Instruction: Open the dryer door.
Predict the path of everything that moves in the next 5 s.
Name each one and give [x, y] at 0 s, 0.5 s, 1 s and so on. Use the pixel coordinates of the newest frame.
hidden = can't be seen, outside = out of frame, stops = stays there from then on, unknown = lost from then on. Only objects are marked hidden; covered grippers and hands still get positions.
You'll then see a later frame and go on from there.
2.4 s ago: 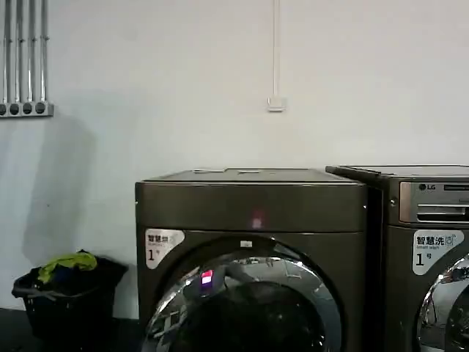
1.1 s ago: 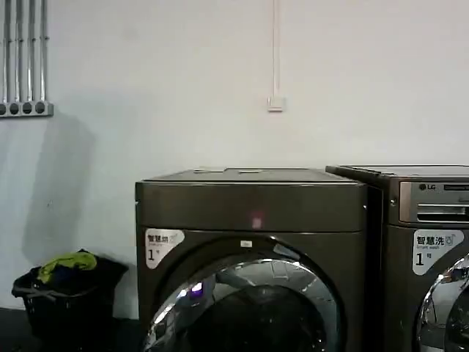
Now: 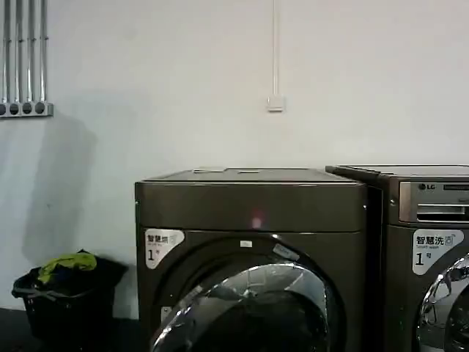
round chrome-rimmed dryer door: [249, 320] [257, 321] [271, 321] [295, 323] [317, 323] [328, 324] [338, 325] [359, 326] [378, 326] [391, 325] [399, 324]

